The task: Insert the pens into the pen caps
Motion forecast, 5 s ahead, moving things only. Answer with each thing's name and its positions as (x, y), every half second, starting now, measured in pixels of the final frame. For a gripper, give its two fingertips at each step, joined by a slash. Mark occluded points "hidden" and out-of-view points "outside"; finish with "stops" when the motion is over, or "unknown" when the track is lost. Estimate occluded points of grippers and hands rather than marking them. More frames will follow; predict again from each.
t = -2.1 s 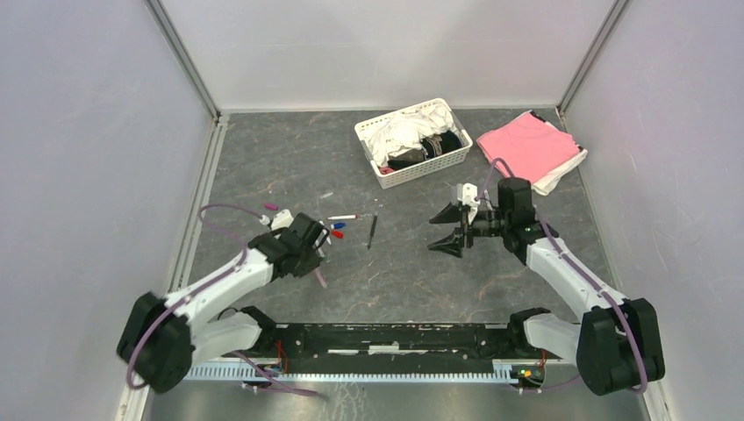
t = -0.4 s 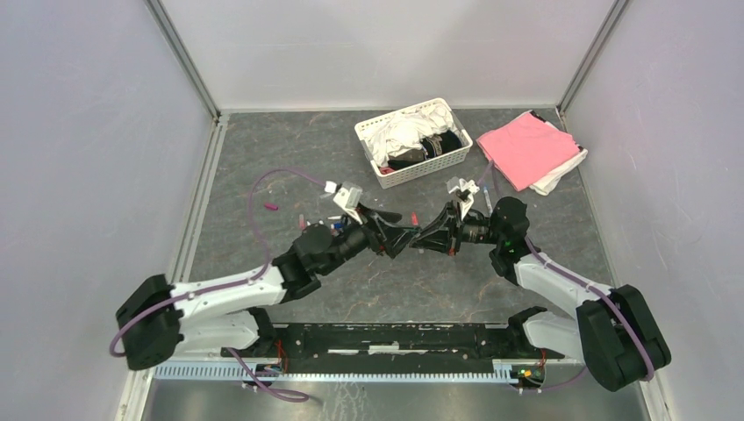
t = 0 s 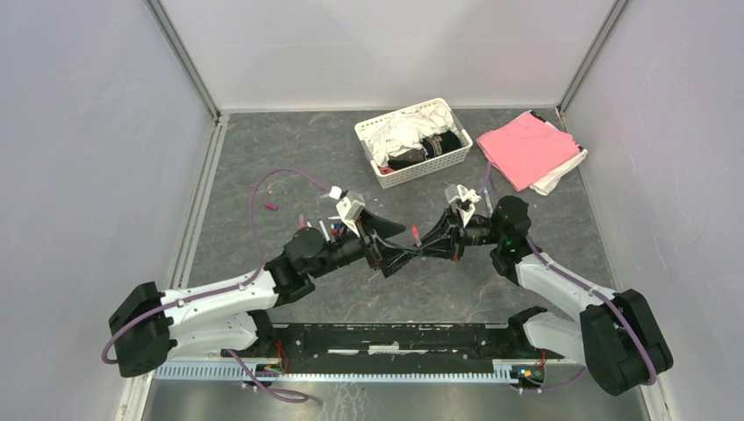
robot's left gripper: (406, 227)/(421, 249) (417, 236)/(424, 244) (421, 236)/(424, 238) (420, 234)/(421, 235) (425, 227)/(426, 229) (422, 226)/(424, 228) (372, 204)/(399, 213) (295, 208)/(328, 206) (288, 210)/(307, 208) (296, 217)/(304, 216) (298, 217)/(303, 217)

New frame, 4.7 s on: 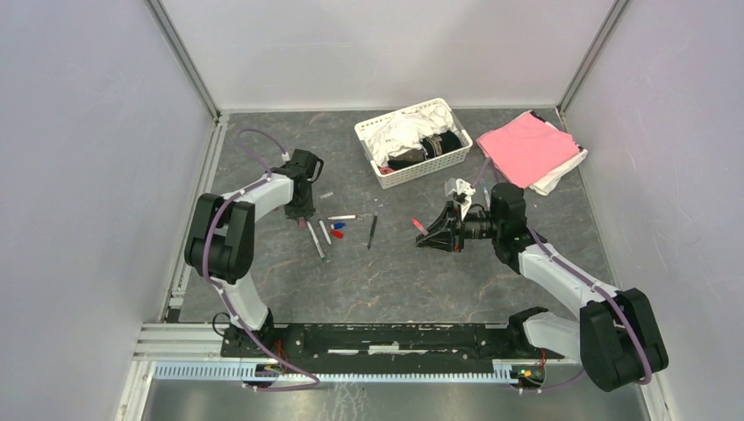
translucent pink pen cap: (301, 221) (301, 221) (300, 222) (304, 222) (339, 211) (373, 206) (397, 204) (401, 206) stops
robot's left gripper: (296, 218)/(304, 217) (298, 217)/(303, 217) (300, 218)/(302, 217) (297, 219)/(297, 219) (351, 207)/(351, 207) (386, 195)/(386, 195) (392, 191)/(392, 191) (398, 195)/(398, 195) stops

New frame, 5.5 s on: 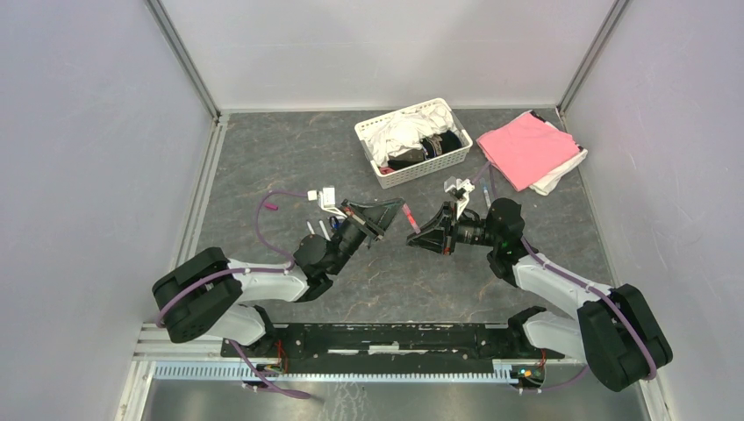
pink highlighter pen: (413, 223) (413, 223) (415, 225) (419, 229) (419, 225) (419, 231) (420, 236) (421, 238) (422, 240) (426, 242) (431, 243)
translucent pink pen cap: (406, 210) (407, 213) (411, 217) (416, 222) (416, 217) (415, 223) (415, 227) (416, 229) (418, 233) (423, 236) (429, 238)
robot's left gripper: (403, 199)/(403, 199) (402, 203)/(402, 203) (409, 208)/(409, 208) (415, 214)/(415, 214) (416, 223)/(426, 227) (399, 215)/(416, 228) (415, 216)/(424, 230) (423, 221)/(424, 224) (427, 220)/(428, 221) (426, 227)/(428, 227) (432, 230)/(434, 231)
robot's right gripper: (407, 240)/(407, 238) (407, 240)/(407, 239) (407, 242)/(408, 240) (410, 245)/(411, 244) (411, 242)/(412, 241) (412, 248)/(412, 246) (412, 252)/(411, 249) (412, 251)/(411, 249) (412, 250)/(412, 248) (419, 253)/(418, 251) (422, 257)/(422, 256)

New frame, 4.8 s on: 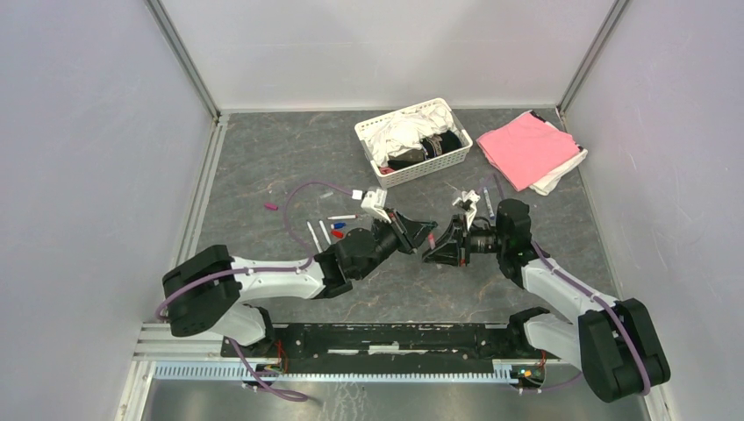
pink highlighter pen: (431, 242) (431, 245) (428, 244) (425, 243) (421, 242) (421, 233) (422, 222) (423, 224) (425, 227) (427, 230) (429, 233)
translucent pink pen cap: (430, 236) (428, 241) (423, 239) (419, 238) (414, 236) (415, 226) (416, 214) (420, 216) (423, 220) (426, 224) (428, 228)
robot's left gripper: (435, 226)/(437, 226) (429, 235)/(431, 235) (430, 238)/(432, 238) (433, 242)/(435, 242) (428, 255)/(429, 256) (395, 260)/(411, 278) (400, 221)/(420, 235) (416, 201)/(431, 213) (430, 206)/(431, 206) (437, 218)/(437, 218) (447, 230)/(447, 230)
robot's right gripper: (421, 255)/(422, 254) (424, 258)/(424, 256) (425, 259)/(425, 258) (424, 258)/(424, 257) (419, 257)/(419, 255) (416, 237)/(416, 235) (416, 235)/(416, 233) (415, 236)/(415, 234) (415, 235)/(415, 233) (417, 245)/(417, 244) (425, 254)/(425, 252)

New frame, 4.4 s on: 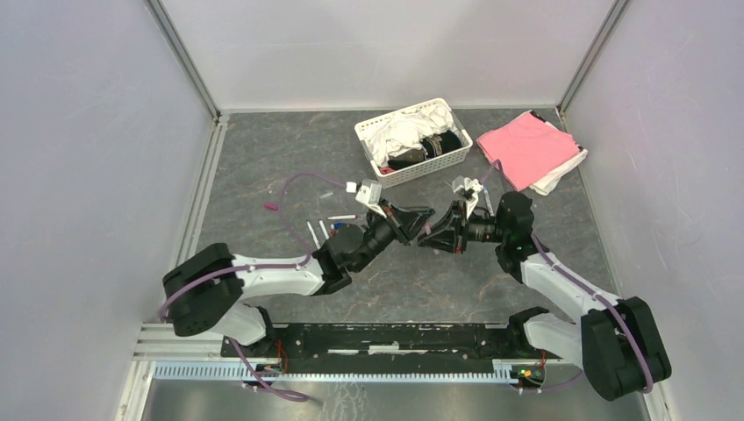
pink highlighter pen: (427, 229) (429, 233) (431, 236) hidden hidden (421, 227) (419, 225) (437, 208) (458, 188) hidden (476, 200)
translucent pink pen cap: (425, 223) (428, 228) (430, 231) hidden hidden (418, 220) (417, 218) (435, 201) (457, 181) hidden (473, 193)
robot's left gripper: (435, 212)/(435, 212) (445, 229)/(445, 229) (438, 223)/(438, 223) (443, 230)/(443, 230) (430, 227)/(434, 229) (407, 225)/(428, 236) (387, 229)/(412, 247) (370, 221)/(398, 234) (362, 230)/(391, 242) (352, 233)/(379, 243) (353, 235)/(380, 245)
robot's right gripper: (416, 240)/(416, 238) (424, 253)/(424, 251) (423, 247)/(423, 245) (423, 257)/(423, 255) (416, 252)/(416, 250) (413, 242)/(413, 240) (413, 246)/(412, 243) (428, 214)/(429, 213) (461, 205)/(463, 204) (474, 206)/(480, 205) (479, 203)/(487, 201)

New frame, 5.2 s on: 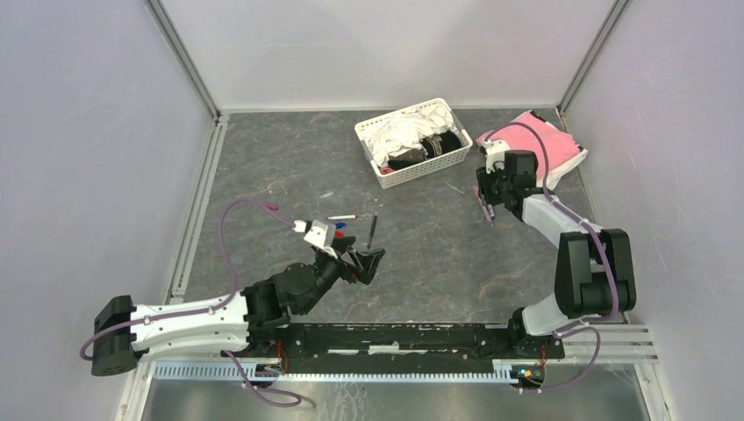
robot's left gripper: (356, 237)/(382, 248) (356, 232)/(386, 242) (330, 213)/(361, 214) (325, 211)/(352, 208) (317, 219)/(342, 215) (313, 226)/(335, 223) (312, 231)/(331, 227) (313, 236)/(324, 234) (311, 238)/(321, 236) (309, 239)/(318, 238) (302, 214)/(316, 209)
robot's right gripper: (481, 194)/(491, 190) (464, 194)/(478, 182) (453, 203)/(462, 184) (451, 209)/(458, 188) stops

